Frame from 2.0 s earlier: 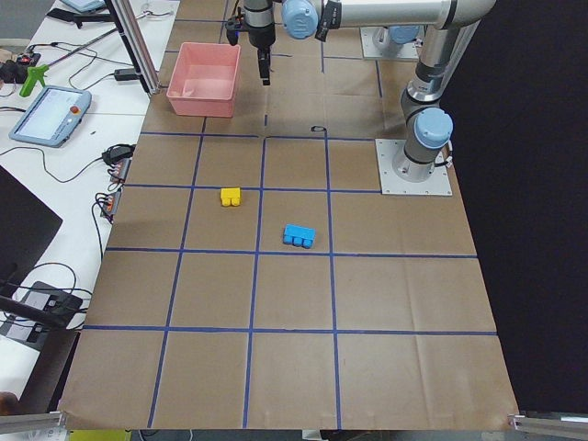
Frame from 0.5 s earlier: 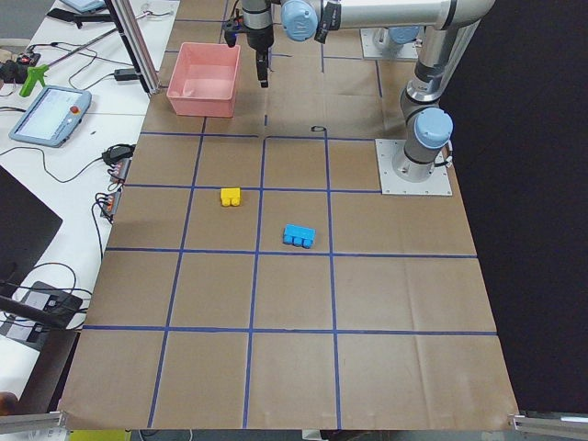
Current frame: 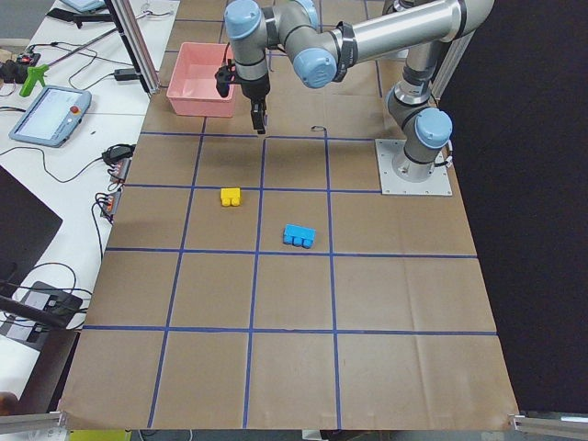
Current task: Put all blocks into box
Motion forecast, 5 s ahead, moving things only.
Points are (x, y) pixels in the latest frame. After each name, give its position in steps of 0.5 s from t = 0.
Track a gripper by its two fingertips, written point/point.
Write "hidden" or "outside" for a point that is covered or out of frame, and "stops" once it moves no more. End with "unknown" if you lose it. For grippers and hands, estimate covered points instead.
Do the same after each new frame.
blue block: (299, 236) (299, 236) (299, 236) (299, 236) (299, 236) (299, 236) (298, 236) (298, 237) (294, 232) (272, 203) (245, 164)
robot's left gripper: (262, 133)/(263, 110) (271, 184)/(274, 158) (273, 219)/(278, 192) (279, 228)/(284, 202) (282, 233)/(290, 209) (288, 243)/(297, 221) (292, 247)/(301, 225) (293, 244)/(300, 228) (288, 244)/(295, 229) (269, 221)/(275, 206) (241, 174)/(245, 159)
robot's right gripper: outside outside outside outside outside outside (292, 4)/outside (293, 5)/outside (293, 6)/outside stops

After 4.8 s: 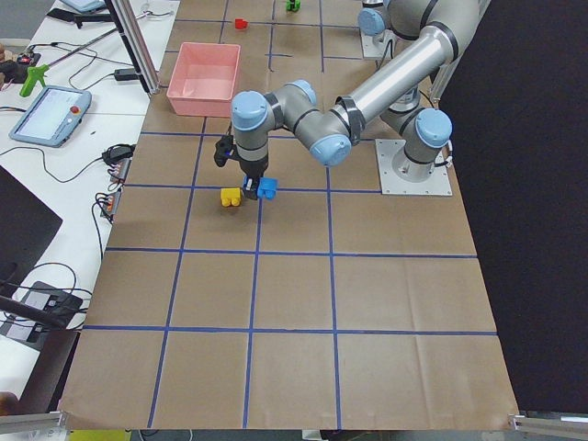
blue block: (260, 187) (227, 136) (203, 96) (200, 84) (205, 93) (208, 97) (208, 97) hidden hidden hidden (208, 97)
green block: (292, 5) (292, 3) (291, 2) hidden hidden hidden hidden hidden (205, 51) (211, 70) (217, 86)
robot's left gripper: (254, 198)/(259, 183) (223, 141)/(226, 126) (194, 100)/(196, 88) (197, 93)/(199, 82) (201, 90)/(203, 80) (196, 82)/(198, 66) (182, 90)/(186, 73) (178, 119)/(183, 101) (191, 167)/(197, 146) (211, 196)/(216, 174) (218, 202)/(220, 180)
robot's right gripper: (294, 8)/outside (293, 8)/(295, 2) (292, 4)/outside outside outside outside outside (204, 33)/(202, 26) (209, 58)/(207, 51) (210, 59)/(208, 48) (208, 32)/(206, 18)

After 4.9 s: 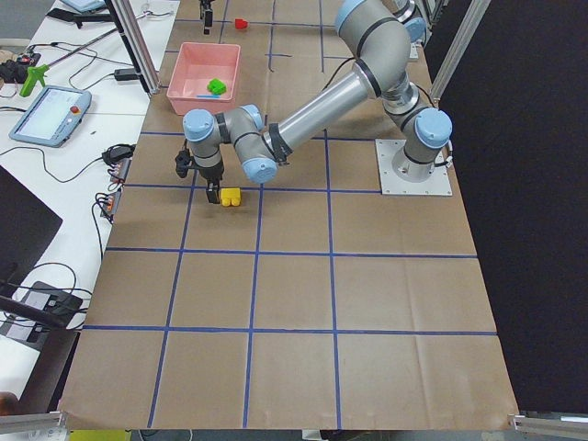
yellow block: (231, 197) (231, 197) (231, 197) (227, 194) (220, 190) (214, 186) (196, 151) (190, 112) (195, 76) (198, 75) (201, 82)
robot's left gripper: (217, 202)/(220, 180) (224, 203)/(225, 181) (229, 205)/(229, 184) (234, 207)/(234, 186) (232, 202)/(232, 194) (220, 194)/(220, 191) (207, 175)/(207, 172) (186, 111)/(186, 108) (198, 78)/(199, 76) (211, 77)/(212, 73) (200, 79)/(203, 62)
robot's right gripper: (208, 36)/(205, 23) (225, 12)/outside (240, 11)/outside (248, 22)/(251, 11) (248, 27)/(251, 16) (243, 28)/(247, 17) (242, 30)/(246, 19) (242, 30)/(244, 24) (239, 24)/(240, 20) (240, 14)/(241, 10) (233, 4)/(233, 0)

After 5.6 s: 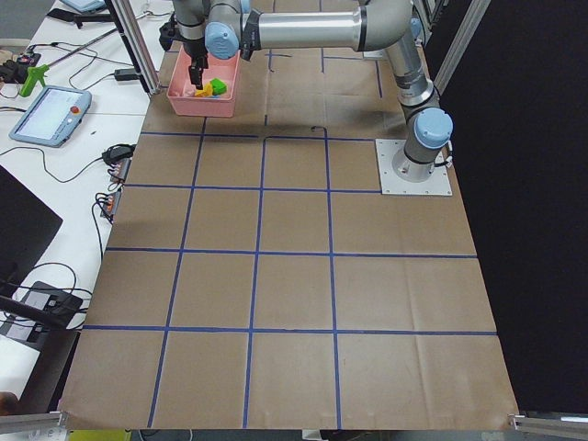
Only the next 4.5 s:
red block: hidden (198, 53) (199, 64) (201, 81) stops
robot's left gripper: (202, 90)/(206, 70) (237, 89)/(241, 70) (253, 80)/(256, 61) (257, 77)/(260, 59) stops
robot's right gripper: (220, 34)/(218, 30) (208, 59)/(206, 56) (196, 57)/(191, 48) (195, 51)/(189, 40) (203, 48)/(198, 38) (240, 20)/(236, 12) outside (286, 3)/outside stops

